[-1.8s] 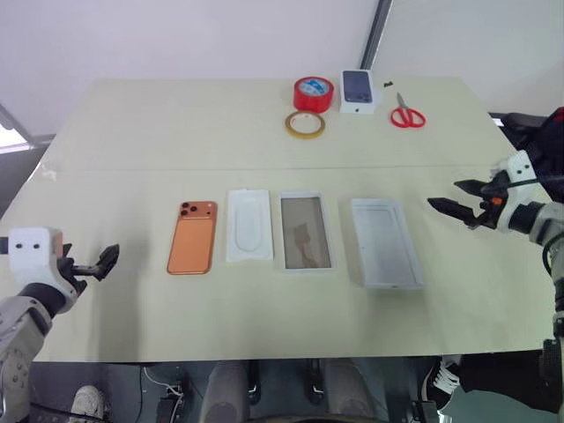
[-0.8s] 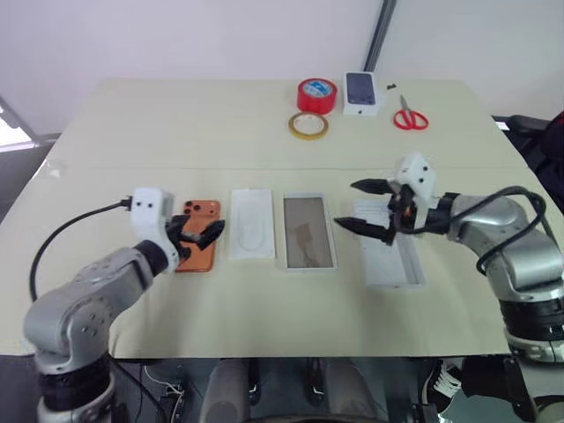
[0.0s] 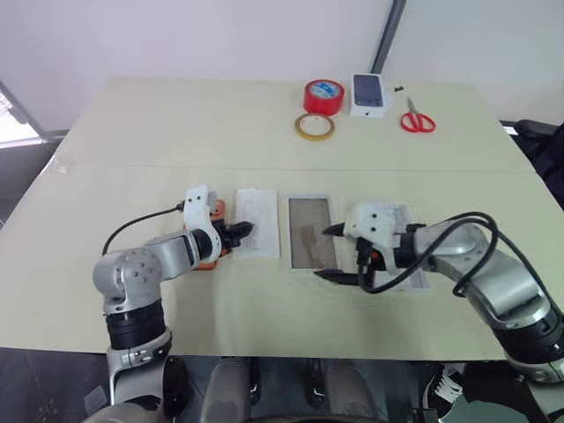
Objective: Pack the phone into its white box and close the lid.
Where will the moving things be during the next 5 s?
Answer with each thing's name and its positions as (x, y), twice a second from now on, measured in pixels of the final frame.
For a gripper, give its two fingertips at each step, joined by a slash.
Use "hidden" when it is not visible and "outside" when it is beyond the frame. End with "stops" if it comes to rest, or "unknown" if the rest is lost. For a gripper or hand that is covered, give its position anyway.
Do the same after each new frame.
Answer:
orange phone: (201, 234) (200, 234) (199, 234) (199, 234) (199, 234) (199, 234) (196, 235) (190, 236) stops
white insert tray: (257, 223) (252, 215) (250, 209) (266, 214) (287, 229) (287, 228) (283, 231) (278, 232) stops
white box base with brown interior: (313, 233) (307, 234) (297, 235) (287, 236) (286, 236) (284, 235) (282, 235) (277, 236) stops
white box lid with phone picture: (394, 247) (393, 246) (392, 245) (392, 245) (392, 245) (392, 245) (389, 243) (383, 242) stops
left gripper: (253, 225)/(240, 240) (241, 219)/(235, 231) (235, 213)/(234, 224) (252, 218)/(253, 231) (274, 232)/(281, 247) (291, 222)/(272, 241) (237, 223)/(214, 244) (221, 252)/(198, 233) (216, 256)/(194, 237) stops
right gripper: (314, 272)/(323, 232) (307, 273)/(318, 243) (297, 274)/(305, 248) (304, 259)/(307, 231) (326, 234)/(333, 209) (319, 216)/(322, 207) (285, 206)/(285, 204) (276, 211)/(277, 208) (264, 236)/(265, 233) (265, 217)/(266, 214) (272, 215)/(273, 212)

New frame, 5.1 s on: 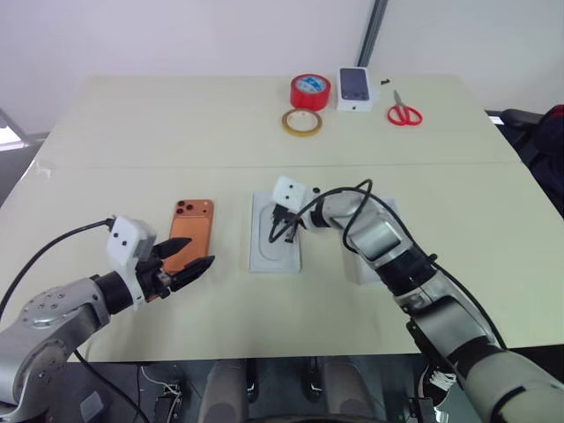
orange phone: (189, 236) (189, 236) (189, 236) (202, 236) (221, 237) (224, 235) (225, 234) (228, 230) (253, 208) (290, 226) (293, 229)
white insert tray: (275, 233) (275, 233) (275, 233) (278, 233) (289, 232) (292, 232) stops
white box base with brown interior: (275, 234) (275, 234) (275, 234) (278, 234) (289, 233) (292, 233) stops
left gripper: (215, 256)/(192, 239) (200, 236)/(174, 226) (182, 232)/(161, 237) (208, 236)/(184, 246) (229, 236)/(207, 248) (230, 234)/(213, 245) (227, 234)/(215, 243) (227, 232)/(220, 239) (250, 209)/(243, 216) (288, 226)/(281, 233) (293, 228)/(286, 235)
right gripper: (273, 216)/(274, 213) (266, 204)/(267, 201) (221, 230)/(222, 227) (222, 239)/(222, 235) (240, 240)/(241, 237) (243, 236)/(244, 233) (244, 229)/(245, 226) (250, 219)/(251, 216) (308, 199)/(308, 197) (327, 213)/(328, 211) (333, 227)/(334, 225)

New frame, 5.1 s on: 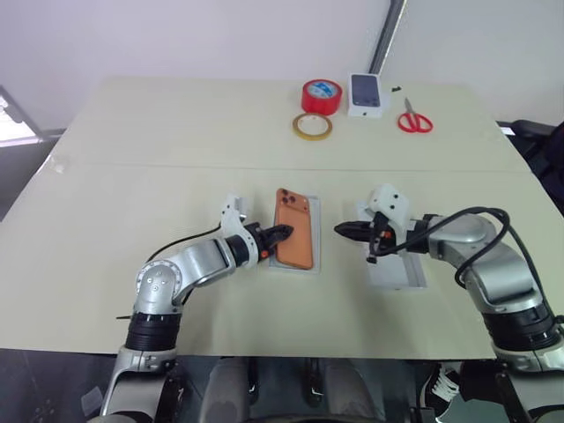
orange phone: (293, 229) (294, 229) (295, 230) (296, 232) (301, 233) (324, 240) (348, 248) (362, 252) (361, 251) stops
white box base with brown interior: (295, 234) (295, 234) (295, 234) (296, 233) (302, 234) (325, 241) (348, 249) (362, 253) (361, 252) stops
white box lid with phone picture: (390, 245) (390, 245) (390, 245) (391, 245) (397, 246) (411, 249) (424, 251) (432, 253) (433, 250) (434, 248) (394, 217)
left gripper: (293, 228)/(286, 235) (311, 218)/(285, 235) (305, 222)/(277, 233) (277, 215)/(254, 225) (254, 226)/(250, 230) (285, 234)/(281, 238) (316, 243)/(313, 246) (333, 249)/(330, 251) (322, 253)/(320, 256) (311, 258)/(309, 261) (285, 245)/(283, 248)
right gripper: (334, 230)/(335, 227) (334, 227)/(335, 224) (332, 224)/(333, 221) (330, 222)/(331, 219) (327, 226)/(328, 223) (350, 236)/(351, 233) (373, 246)/(373, 243) (388, 252)/(388, 248) (393, 252)/(393, 248) (397, 253)/(398, 248) (370, 220)/(372, 219)

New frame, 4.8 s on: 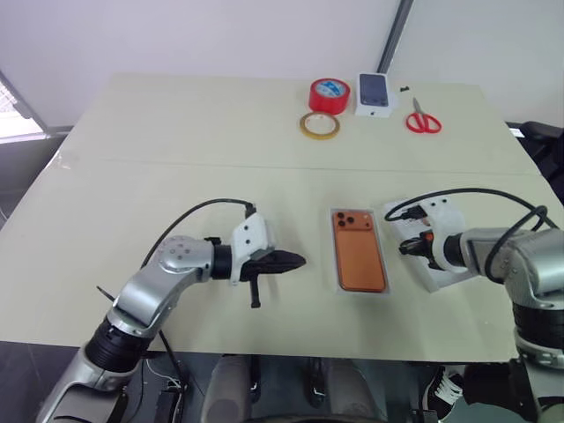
white box lid with phone picture: (432, 243) (338, 177) (325, 216) (326, 244) (340, 249) (344, 248) (354, 246) (357, 245) (360, 245) stops
left gripper: (306, 260)/(304, 263) (253, 223)/(251, 226) (286, 224)/(284, 226) (312, 225)/(310, 227) (311, 238)/(309, 241) (313, 257)/(311, 260) (323, 249)/(322, 252) (326, 245)/(324, 248) (329, 241)/(327, 244) (330, 244)/(328, 247) (327, 223)/(325, 226)
right gripper: (399, 250)/(400, 247) (327, 175)/(330, 178) (339, 191)/(343, 195) (358, 207)/(361, 208) (375, 224)/(375, 221) (368, 243)/(369, 241) (380, 241)/(381, 239) (383, 243)/(384, 240) (386, 245)/(387, 242) (388, 251)/(388, 248) (396, 248)/(397, 245)

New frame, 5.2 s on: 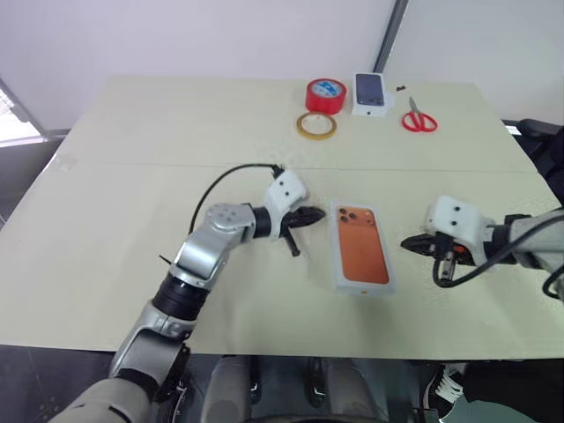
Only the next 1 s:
left gripper: (325, 212)/(323, 215) (340, 239)/(338, 241) (270, 198)/(268, 201)
right gripper: (400, 245)/(401, 242) (375, 286)/(375, 284) (397, 214)/(397, 212)

